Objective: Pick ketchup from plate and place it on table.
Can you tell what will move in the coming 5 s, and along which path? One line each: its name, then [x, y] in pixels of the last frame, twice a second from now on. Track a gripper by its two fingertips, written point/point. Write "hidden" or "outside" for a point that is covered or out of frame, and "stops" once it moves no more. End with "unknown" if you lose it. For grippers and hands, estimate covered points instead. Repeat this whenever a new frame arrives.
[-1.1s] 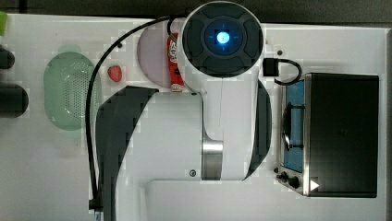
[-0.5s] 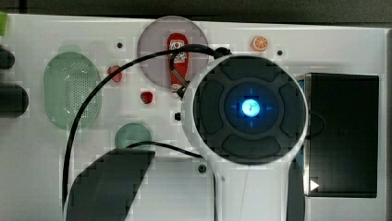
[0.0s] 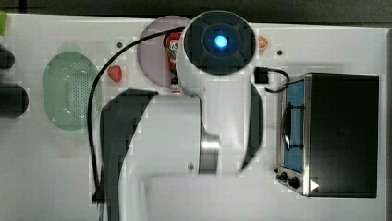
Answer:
red ketchup bottle: [178, 61] hidden hidden hidden hidden hidden hidden hidden hidden hidden [240, 76]
gripper: [216, 110]/[187, 85] [203, 102]/[173, 89] [196, 84]/[167, 78] [196, 73]/[170, 70] [195, 71]/[171, 69] [195, 65]/[170, 63] [190, 66]/[173, 64] [193, 68]/[175, 66] [200, 57]/[179, 51] [230, 64]/[205, 54] [236, 111]/[215, 100]

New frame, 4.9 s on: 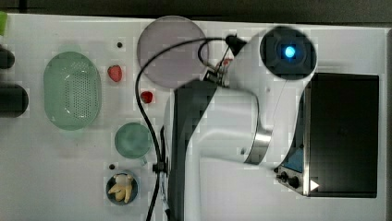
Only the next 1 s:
gripper: [238, 101]/[217, 90] [226, 121]/[208, 110] [220, 140]/[203, 131]

